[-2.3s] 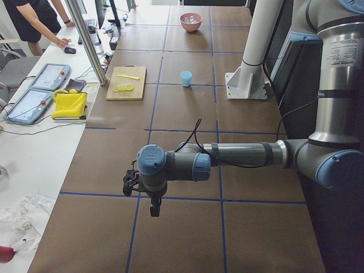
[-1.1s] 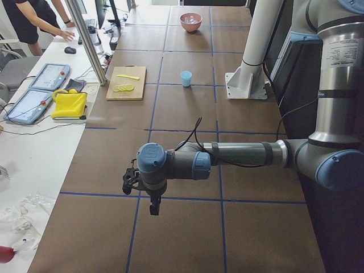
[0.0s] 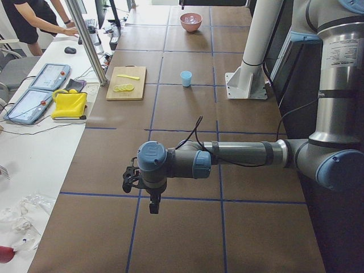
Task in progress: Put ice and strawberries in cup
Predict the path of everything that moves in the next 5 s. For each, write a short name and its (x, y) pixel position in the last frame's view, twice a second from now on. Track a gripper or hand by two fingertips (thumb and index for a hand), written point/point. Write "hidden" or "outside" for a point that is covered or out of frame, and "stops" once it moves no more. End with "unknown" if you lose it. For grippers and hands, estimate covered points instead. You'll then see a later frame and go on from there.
clear ice cube: (188, 20) (188, 20) (188, 20) (188, 20) (188, 20) (188, 20) (188, 20) (188, 20) (187, 20) (186, 20) (180, 21)
hand on the left: (76, 30)/(78, 36) (72, 43)/(72, 48) (72, 46)/(72, 50) (73, 46)/(73, 51) (73, 46)/(74, 51) (73, 46)/(74, 51) (73, 36)/(76, 40) (74, 26)/(77, 28) (73, 30)/(75, 33) (70, 46)/(69, 50) (71, 46)/(70, 50)
hand on the right: (68, 27)/(75, 26) (68, 27)/(75, 26) (68, 27)/(75, 26) (68, 27)/(75, 26) (68, 27)/(75, 26) (68, 27)/(75, 26) (75, 25)/(82, 24) (83, 23)/(89, 22) (79, 24)/(85, 24) (68, 27)/(75, 26) (68, 27)/(75, 26)
robot's right gripper: (182, 10)/(179, 5) (183, 15)/(180, 11) (185, 18)/(182, 13) (186, 19)/(184, 15) (186, 19)/(184, 15) (186, 19)/(184, 16) (187, 20)/(185, 17) (187, 20)/(185, 17) (187, 19)/(186, 18) (186, 17)/(185, 15) (181, 9)/(180, 7)

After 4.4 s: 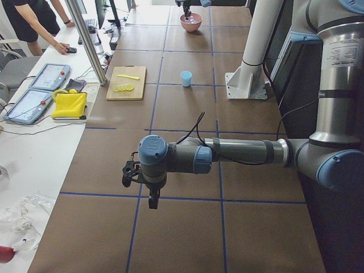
clear ice cube: (187, 19) (182, 20) (176, 22) (176, 30) (182, 47) (184, 62) (186, 68) (186, 69) hidden hidden hidden
hand on the left: (69, 46)/(69, 50) (70, 46)/(70, 50) (71, 46)/(71, 50) (68, 44)/(68, 48) (59, 38)/(58, 43) (18, 21)/(17, 25) outside outside outside outside outside
hand on the right: (68, 27)/(75, 26) (68, 27)/(75, 26) (68, 27)/(75, 26) (68, 27)/(75, 26) (68, 26)/(75, 26) (60, 14)/(65, 17) outside outside outside outside outside
robot's left gripper: (156, 204)/(159, 182) (155, 203)/(159, 181) (155, 202)/(159, 181) (157, 204)/(160, 182) (157, 204)/(160, 182) (157, 203)/(160, 182) (157, 203)/(160, 181) (157, 200)/(160, 179) (157, 200)/(160, 178) (156, 199)/(159, 177) (155, 194)/(158, 173)
robot's right gripper: (186, 18)/(185, 17) (183, 10)/(182, 9) (174, 12)/(173, 11) (174, 29)/(173, 28) (181, 48)/(181, 47) (184, 64)/(184, 63) (185, 69)/(185, 67) (186, 70)/(185, 68) (187, 72)/(186, 68) (187, 71)/(186, 66) (180, 56)/(179, 49)

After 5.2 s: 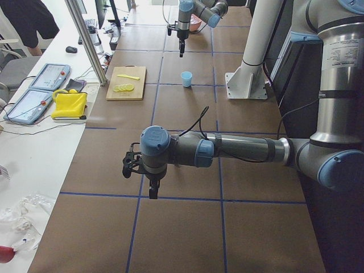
robot's right gripper: (177, 46)/(176, 39) (177, 28)/(175, 21) (184, 15)/(181, 9) (188, 13)/(185, 8) (189, 14)/(186, 9) (190, 14)/(187, 11) (190, 14)/(188, 12) (191, 16)/(189, 13) stops

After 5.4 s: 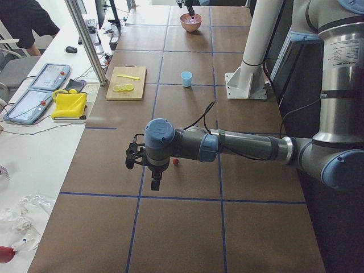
clear ice cube: (193, 19) (193, 19) (193, 19) (192, 18) (185, 13) (178, 8) (178, 29) (179, 52) (181, 67) (184, 70) (187, 73)
robot's right gripper: (192, 18)/(190, 15) (192, 18)/(190, 15) (192, 18)/(191, 16) (192, 17)/(191, 16) (190, 8)/(189, 7) (178, 7)/(178, 6) (172, 26)/(172, 25) (177, 52)/(177, 50) (182, 69)/(182, 67) (187, 73)/(187, 71) (188, 73)/(188, 71)

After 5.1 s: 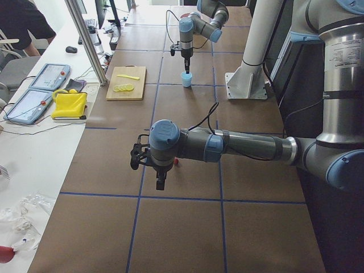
robot's right gripper: (188, 73)/(188, 71) (187, 74)/(187, 68) (185, 71)/(185, 64) (180, 47)/(180, 41) (182, 26)/(180, 20) (189, 14)/(186, 9) (192, 16)/(188, 11) (192, 19)/(188, 14) (193, 21)/(190, 17) stops

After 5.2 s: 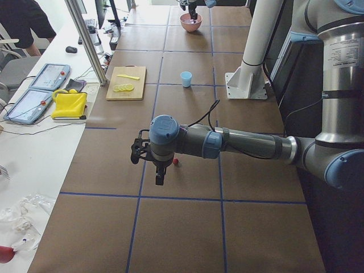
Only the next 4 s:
clear ice cube: (193, 22) (193, 22) (193, 22) (192, 21) (187, 20) (181, 18) (178, 32) (180, 50) (186, 63)
robot's right gripper: (194, 22)/(191, 18) (194, 22)/(192, 19) (193, 21)/(192, 20) (194, 21)/(193, 19) (193, 15)/(192, 14) (181, 14)/(181, 13) (176, 31)/(176, 29) (180, 53)/(180, 52) (187, 67)/(186, 65)

